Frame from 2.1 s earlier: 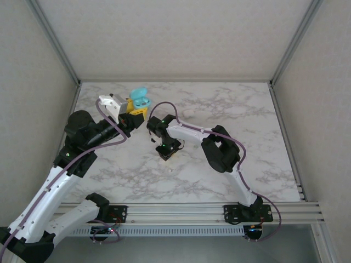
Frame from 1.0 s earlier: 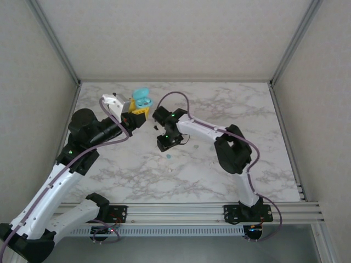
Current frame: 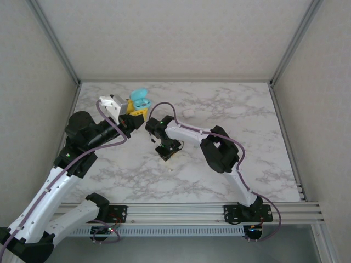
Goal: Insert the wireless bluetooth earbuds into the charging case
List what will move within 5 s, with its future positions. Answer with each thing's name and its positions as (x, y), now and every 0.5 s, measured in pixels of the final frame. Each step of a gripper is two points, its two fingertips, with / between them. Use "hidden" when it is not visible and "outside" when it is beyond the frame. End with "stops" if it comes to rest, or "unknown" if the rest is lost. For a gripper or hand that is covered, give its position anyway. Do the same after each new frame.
blue charging case: (140, 99) (140, 99) (141, 99) (141, 99) (141, 99) (140, 99) (141, 99) (151, 104) (161, 108) (164, 110) (164, 110)
robot's left gripper: (142, 104)/(147, 109) (142, 104)/(147, 109) (142, 104)/(147, 109) (142, 104)/(147, 109) (142, 104)/(147, 109) (142, 104)/(147, 109) (142, 104)/(148, 109) (152, 109)/(157, 114) (163, 113)/(168, 119) stops
robot's right gripper: (168, 158)/(172, 155) (167, 158)/(173, 155) (168, 158)/(172, 155) (168, 158)/(172, 155) (168, 158)/(172, 155) (168, 158)/(171, 155) (172, 147)/(175, 147) (178, 124)/(180, 126) (174, 113)/(176, 115) (165, 111)/(167, 113) (164, 110)/(165, 112)

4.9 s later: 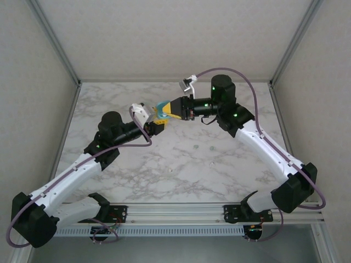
blue charging case: (163, 110) (165, 110) (165, 110) (165, 111) (165, 111) (165, 111) (166, 112) (166, 113) (168, 116) (168, 115) (168, 111)
robot's right gripper: (164, 111)/(164, 113) (164, 113)/(166, 114) (162, 112)/(165, 113) (160, 113)/(163, 114) (160, 112)/(165, 113) (161, 112)/(166, 113) (165, 109)/(171, 110) (174, 95)/(182, 98) (164, 104)/(173, 108) (172, 109)/(177, 116) (169, 106)/(170, 114)

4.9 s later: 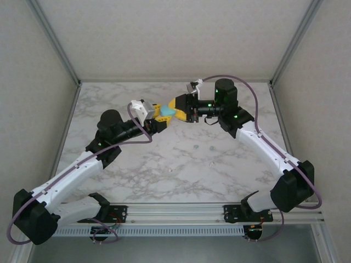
blue charging case: (168, 111) (168, 111) (169, 114) (198, 126) (215, 128) stops
robot's left gripper: (169, 111)/(173, 117) (170, 110)/(174, 116) (166, 108)/(175, 121) (147, 110)/(164, 124) (134, 110)/(155, 115) (132, 111)/(153, 116) (132, 111)/(153, 116) (130, 112)/(151, 116) (124, 113)/(145, 116) stops
robot's right gripper: (169, 106)/(171, 115) (167, 109)/(168, 114) (170, 112)/(171, 116) (208, 119)/(210, 122) (215, 126)/(217, 130) (212, 124)/(214, 127) (213, 122)/(220, 129) (201, 105)/(210, 110) (189, 105)/(198, 110) (184, 111)/(192, 115) (178, 121)/(187, 123)

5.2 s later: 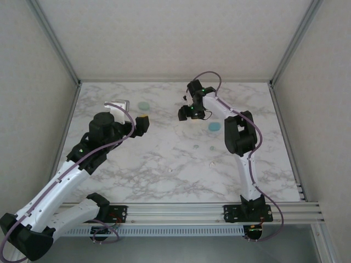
robot's left gripper: (125, 113)/(146, 117) (124, 113)/(146, 116) (124, 114)/(145, 117) (121, 113)/(141, 113) (151, 111)/(163, 113) (170, 117)/(177, 120) (177, 118)/(184, 121) (182, 121)/(186, 123) (182, 121)/(185, 122) (170, 119)/(172, 122) (171, 114)/(173, 118)
robot's right gripper: (182, 119)/(193, 119) (176, 118)/(187, 117) (179, 119)/(188, 118) (182, 123)/(189, 122) (181, 125)/(186, 118) (181, 124)/(185, 116) (180, 123)/(185, 115) (179, 123)/(184, 115) (178, 124)/(185, 113) (191, 111)/(197, 108) (177, 116)/(182, 116)

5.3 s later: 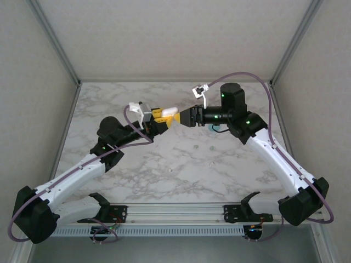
white charging case: (169, 112) (170, 114) (170, 115) (168, 115) (166, 116) (164, 116) (163, 116) (164, 118) (166, 118) stops
robot's left gripper: (173, 115)/(175, 118) (174, 117)/(176, 121) (174, 118)/(175, 122) (170, 119)/(172, 123) (167, 118)/(169, 122) (166, 120)/(168, 123) stops
robot's right gripper: (175, 116)/(180, 116) (174, 110)/(180, 111) (175, 105)/(183, 106) (220, 117)/(234, 127) (211, 158)/(222, 164) (211, 162)/(218, 165) (210, 163)/(217, 166) (210, 163)/(216, 166) (210, 163)/(216, 166) (211, 163)/(215, 165) (206, 141)/(211, 142)

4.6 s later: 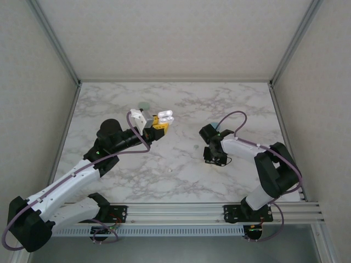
white charging case: (166, 117) (167, 117) (172, 114) (172, 113) (172, 112) (173, 111) (173, 111) (173, 111) (173, 111) (170, 111) (165, 111)
robot's left gripper: (168, 122)/(170, 125) (169, 122)/(171, 125) (174, 119)/(177, 122) (176, 117)/(178, 120) (175, 116)/(178, 119) (175, 115)/(177, 118) (175, 116)/(177, 119) (175, 116)/(177, 119) (175, 116)/(178, 119) (173, 115)/(176, 118) (161, 116)/(165, 119)
robot's right gripper: (210, 162)/(214, 163) (205, 132)/(209, 133) (184, 109)/(188, 109) (173, 106)/(177, 106) (170, 108)/(174, 108) (168, 110)/(173, 110) (169, 111)/(174, 111) (170, 111)/(177, 112) (169, 112)/(177, 112) (172, 111)/(181, 111) (205, 117)/(214, 119)

